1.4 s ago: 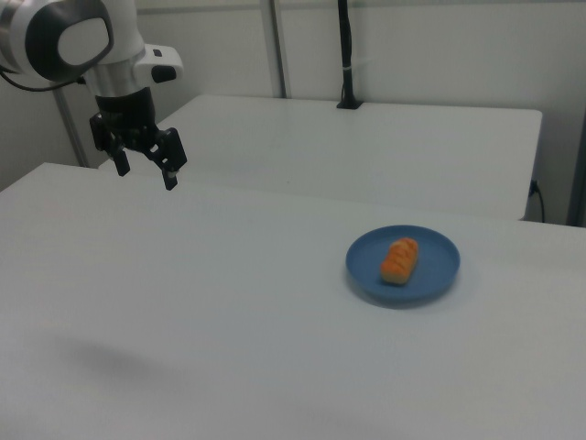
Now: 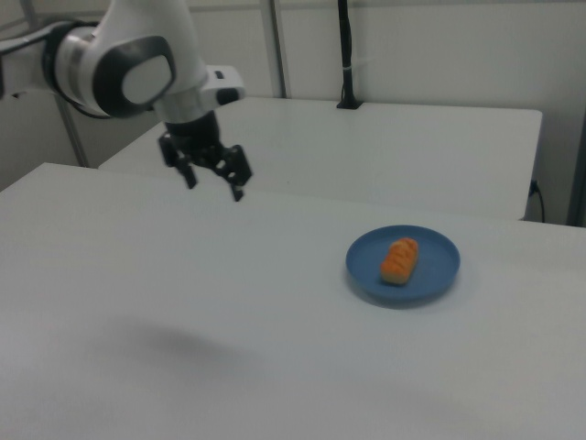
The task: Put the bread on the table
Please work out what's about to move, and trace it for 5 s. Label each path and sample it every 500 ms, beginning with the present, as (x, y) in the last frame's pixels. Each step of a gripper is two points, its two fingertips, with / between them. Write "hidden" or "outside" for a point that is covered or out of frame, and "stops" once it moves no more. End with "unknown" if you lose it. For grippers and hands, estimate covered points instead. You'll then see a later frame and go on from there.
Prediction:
small orange bread loaf: (400, 260) (400, 260) (400, 260) (400, 260) (400, 260) (384, 231) (367, 202) (351, 173) (241, 161) (155, 171) (92, 197)
gripper: (240, 197)/(198, 187) (323, 194)/(282, 184) (380, 213)/(342, 203) (406, 240)/(369, 231) (416, 263)/(380, 253) (410, 263)/(393, 259) (411, 225)/(395, 222) (364, 178)/(348, 174) (246, 155)/(231, 151) (157, 170)/(142, 165) (100, 198)/(86, 194)

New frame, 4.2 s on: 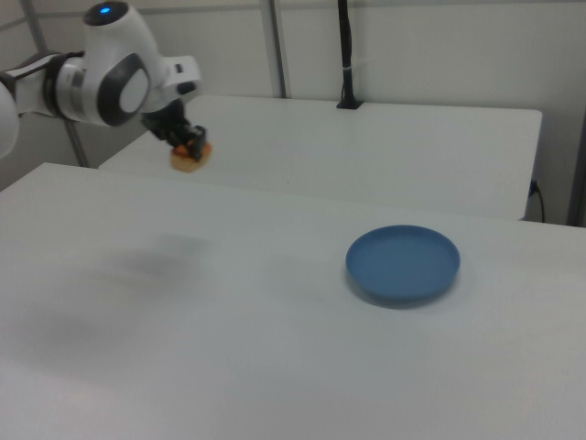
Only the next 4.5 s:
small orange bread loaf: (190, 156) (127, 183) (91, 204) (92, 217) (92, 227) stops
gripper: (200, 159)/(185, 154) (122, 185)/(108, 180) (96, 213)/(83, 210) (99, 230)/(86, 225) (100, 223)/(73, 214) (106, 185)/(86, 171) (90, 166)/(73, 146) (90, 170)/(64, 153) (129, 177)/(90, 161) (159, 172)/(118, 159)

